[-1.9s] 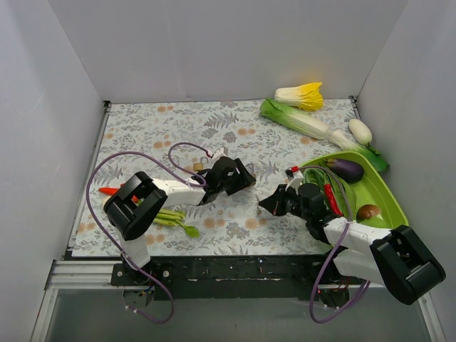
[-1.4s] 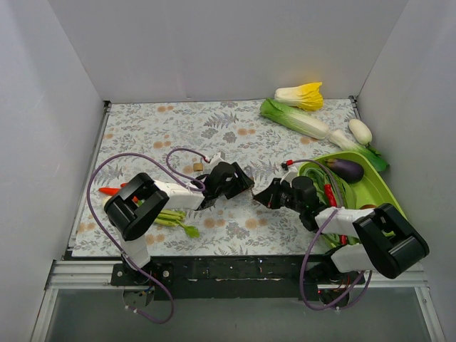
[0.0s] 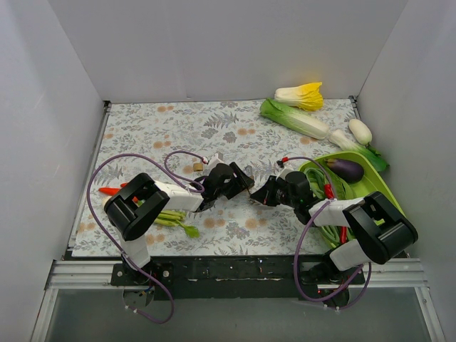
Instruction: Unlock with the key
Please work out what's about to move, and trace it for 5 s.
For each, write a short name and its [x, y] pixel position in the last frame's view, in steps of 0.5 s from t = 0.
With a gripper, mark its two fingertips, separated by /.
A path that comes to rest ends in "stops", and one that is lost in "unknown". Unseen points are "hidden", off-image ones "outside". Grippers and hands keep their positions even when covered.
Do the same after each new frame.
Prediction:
robot's right gripper: [252, 195]/[252, 195] [252, 193]/[252, 193] [252, 192]/[252, 192] [252, 190]/[252, 190] [251, 190]/[251, 190] [251, 192]/[251, 192] [254, 196]/[254, 196] [255, 198]/[255, 198] stops

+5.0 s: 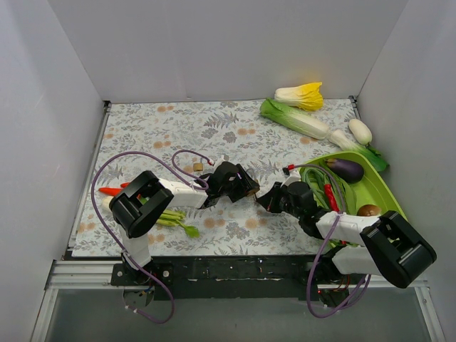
large brass padlock: [250, 185] [250, 185] [250, 185] [249, 183] [248, 180] [245, 178] [243, 176] [242, 175] [240, 173] [241, 170] [244, 166]
small silver keys on ring: [256, 200] [256, 200] [256, 200] [255, 197] [253, 194] [251, 192] [249, 190] [248, 189] [247, 187] [249, 184] [253, 178]
robot's left gripper: [248, 193]/[258, 185] [248, 192]/[258, 185] [248, 192]/[258, 185] [247, 192]/[257, 184] [245, 189]/[255, 181] [244, 187]/[253, 180] [243, 187]/[252, 178] [241, 185]/[250, 177] [240, 185]/[249, 176] [239, 185]/[248, 177] [259, 187]/[260, 187]
robot's right gripper: [257, 199]/[257, 199] [257, 200]/[257, 200] [257, 198]/[257, 198] [257, 197]/[257, 197] [254, 193]/[254, 193] [253, 190]/[253, 190] [251, 189]/[251, 189] [250, 187]/[250, 187] [248, 185]/[248, 185] [247, 185]/[247, 185] [252, 177]/[252, 177]

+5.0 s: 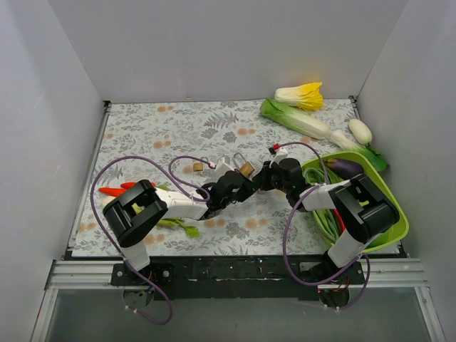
large brass padlock: [244, 166] [241, 162] [243, 163] [245, 161] [247, 160] [247, 160] [247, 160] [245, 163] [241, 174] [239, 190] [238, 190]
small silver keys on ring: [253, 178] [250, 172] [251, 175] [261, 176] [270, 179] [270, 183] [270, 184] [270, 186] [269, 190] [256, 199] [253, 199]
robot's left gripper: [259, 187]/[260, 187] [247, 196]/[260, 188] [231, 181]/[248, 170] [234, 160]/[254, 160] [233, 166]/[250, 178] [235, 161]/[251, 175] [237, 161]/[250, 174] [240, 163]/[246, 169] [235, 180]/[242, 186] [235, 195]/[243, 202] [234, 193]/[242, 200]
robot's right gripper: [252, 177]/[252, 177] [250, 171]/[250, 171] [251, 170]/[251, 170] [264, 175]/[264, 175] [273, 177]/[273, 177] [272, 180]/[272, 180] [272, 181]/[272, 181] [272, 183]/[272, 183] [272, 184]/[272, 184] [256, 195]/[256, 195] [254, 195]/[254, 195]

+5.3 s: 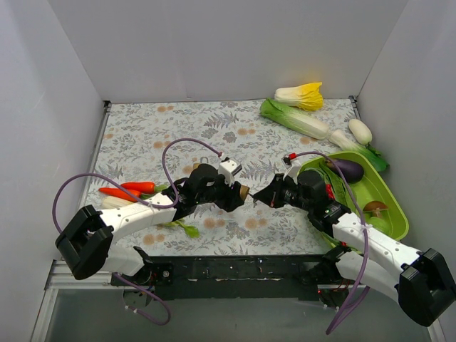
small silver keys on ring: [254, 198] [253, 199] [253, 201] [253, 201] [251, 202] [250, 203] [249, 203] [249, 202] [247, 203] stops
robot's right gripper: [254, 195]/[254, 195] [254, 195]/[254, 195] [253, 198]/[253, 198] [253, 198]/[253, 198] [252, 198]/[252, 198] [250, 200]/[250, 200] [251, 199]/[251, 199] [250, 197]/[250, 197] [248, 198]/[248, 198] stops

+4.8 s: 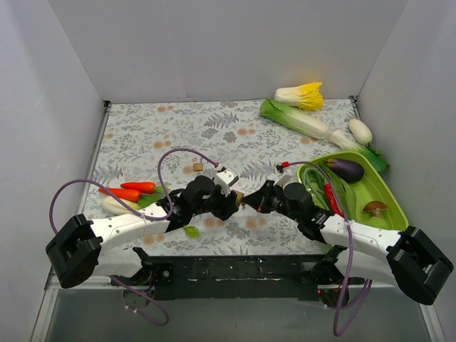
large brass padlock: [233, 197] [238, 195] [239, 195] [239, 195] [239, 195] [239, 196] [239, 194] [239, 190] [240, 184] stops
small silver keys on ring: [243, 203] [250, 203] [250, 204] [250, 204] [250, 204] [250, 204] [250, 203] [249, 200] [250, 196] stops
robot's left gripper: [230, 200]/[238, 208] [234, 198]/[243, 206] [236, 199]/[244, 207] [237, 199]/[244, 208] [237, 199]/[244, 208] [237, 199]/[244, 208] [236, 195]/[243, 205] [236, 191]/[244, 201] [237, 186]/[245, 196] stops
robot's right gripper: [243, 198]/[243, 198] [251, 203]/[256, 202] [251, 203]/[256, 202] [249, 201]/[252, 200] [249, 201]/[250, 201] [250, 202]/[250, 202] [249, 200]/[249, 200] [250, 196]/[250, 196] [251, 192]/[251, 192] stops

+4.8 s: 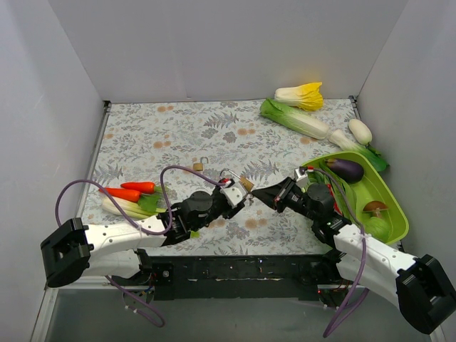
large brass padlock: [240, 180] [243, 185] [242, 196] [243, 198] [243, 199] [242, 199] [242, 192] [243, 182] [244, 175] stops
small silver keys on ring: [251, 196] [255, 196] [252, 208] [253, 209] [254, 209] [253, 210] [253, 206] [253, 198] stops
robot's left gripper: [237, 186]/[246, 197] [239, 188]/[247, 198] [239, 198]/[246, 208] [240, 198]/[246, 210] [240, 199]/[246, 211] [240, 200]/[246, 212] [232, 185]/[250, 206] [223, 176]/[238, 177] [238, 180]/[246, 179] [247, 182]/[250, 182] [246, 184]/[248, 184]
robot's right gripper: [252, 192]/[252, 192] [254, 191]/[254, 191] [258, 189]/[263, 189] [250, 192]/[254, 191] [245, 195]/[248, 194] [245, 197]/[246, 197] [247, 200]/[247, 200] [250, 182]/[250, 182] [250, 178]/[250, 178] stops

